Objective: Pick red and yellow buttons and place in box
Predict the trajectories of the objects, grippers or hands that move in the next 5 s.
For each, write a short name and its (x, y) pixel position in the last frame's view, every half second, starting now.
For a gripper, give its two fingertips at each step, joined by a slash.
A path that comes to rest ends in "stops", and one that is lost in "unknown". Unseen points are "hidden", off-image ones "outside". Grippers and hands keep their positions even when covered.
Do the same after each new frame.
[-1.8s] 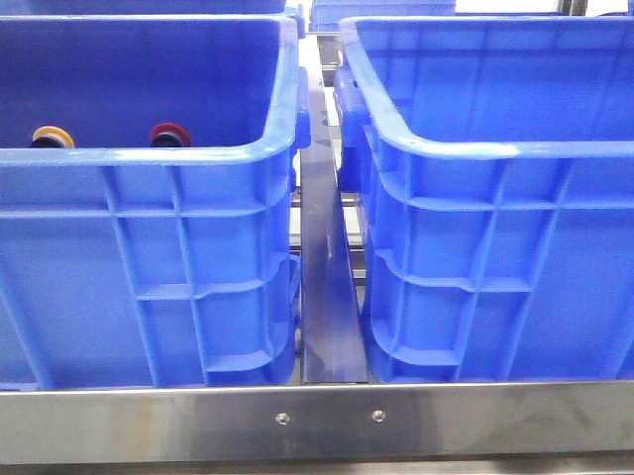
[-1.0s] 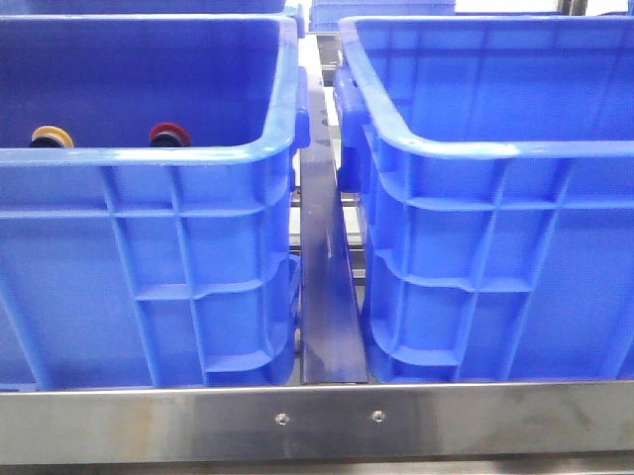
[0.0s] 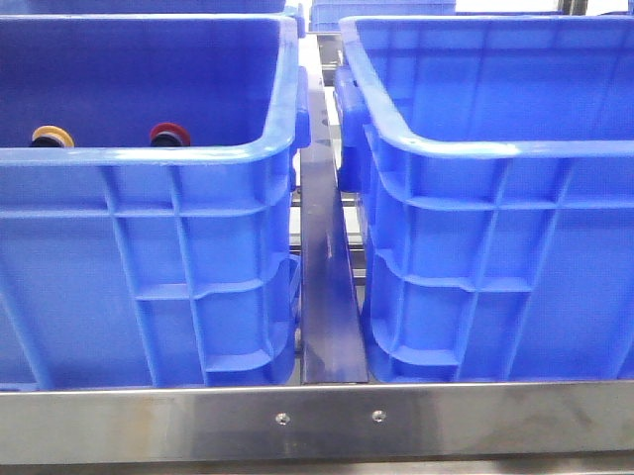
yellow push button: (48, 145) hidden hidden (42, 127) (73, 57) (197, 16) (270, 12) (273, 11) (273, 11) (275, 10) (325, 6)
left gripper: outside outside (0, 166)/(63, 160) (7, 145)/(51, 139) (45, 70)/(86, 63) (171, 27)/(211, 17) (243, 25)/(282, 15) (246, 25)/(285, 14) (246, 25)/(285, 14) (247, 24)/(287, 13) (246, 24)/(293, 7)

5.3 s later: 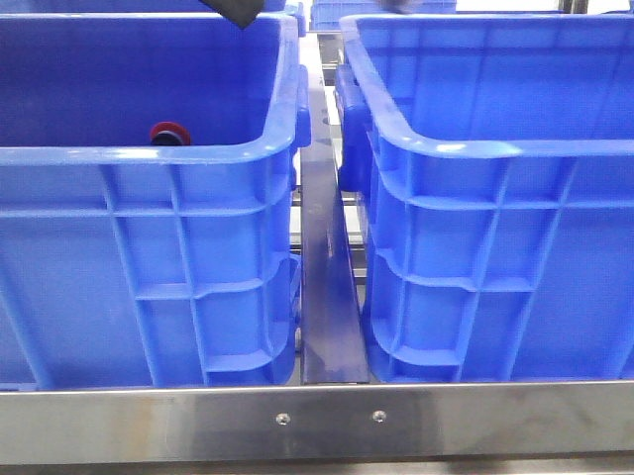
yellow push button: (400, 2) (532, 47) (519, 121) (507, 137) stops
red push button: (168, 143) (168, 143) (168, 143) (168, 143) (168, 143) (168, 143) (168, 143) (167, 144) (173, 122) (192, 67) (240, 20)
left gripper: (243, 25)/(302, 0) (243, 27)/(302, 0) (243, 27)/(302, 0) (243, 27)/(302, 0) (199, 26)/(267, 3) (130, 51)/(213, 37) (122, 118)/(208, 110) (120, 163)/(196, 157) (134, 146)/(189, 138) (160, 86)/(207, 75) (216, 30)/(259, 26)
right gripper: outside (522, 8)/(569, 8) (498, 95)/(543, 94) (480, 121)/(531, 117) (487, 90)/(549, 85) (503, 41)/(571, 38) outside outside outside outside outside

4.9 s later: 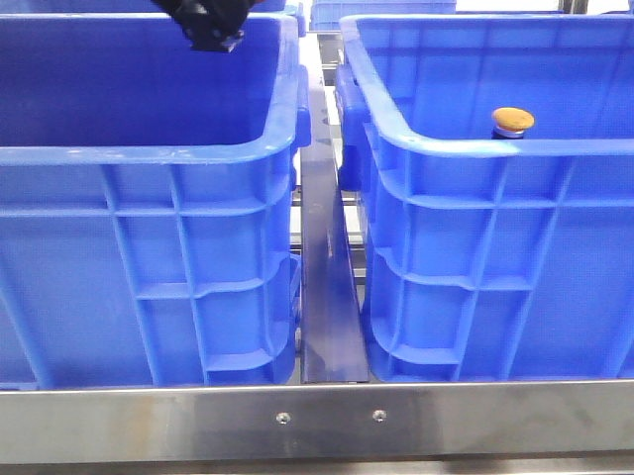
red push button: (219, 19) (323, 26) (344, 25) (349, 21) (360, 16) (582, 45) (606, 112) (619, 140) (622, 140) (625, 140) hidden
left gripper: (194, 30)/(238, 24) (301, 30)/(342, 33) (319, 30)/(361, 35) (321, 25)/(363, 32) (290, 12)/(388, 38) (281, 10)/(379, 40) (278, 10)/(376, 41) (276, 11)/(373, 43) (275, 11)/(372, 44) (274, 12)/(371, 45) outside
right gripper: outside outside (396, 0)/(412, 2) (374, 0)/(396, 0) (376, 0)/(406, 0) (586, 0)/(628, 4) (594, 85)/(632, 85) (599, 122)/(632, 119) (596, 124)/(632, 120) (591, 127)/(632, 121) outside

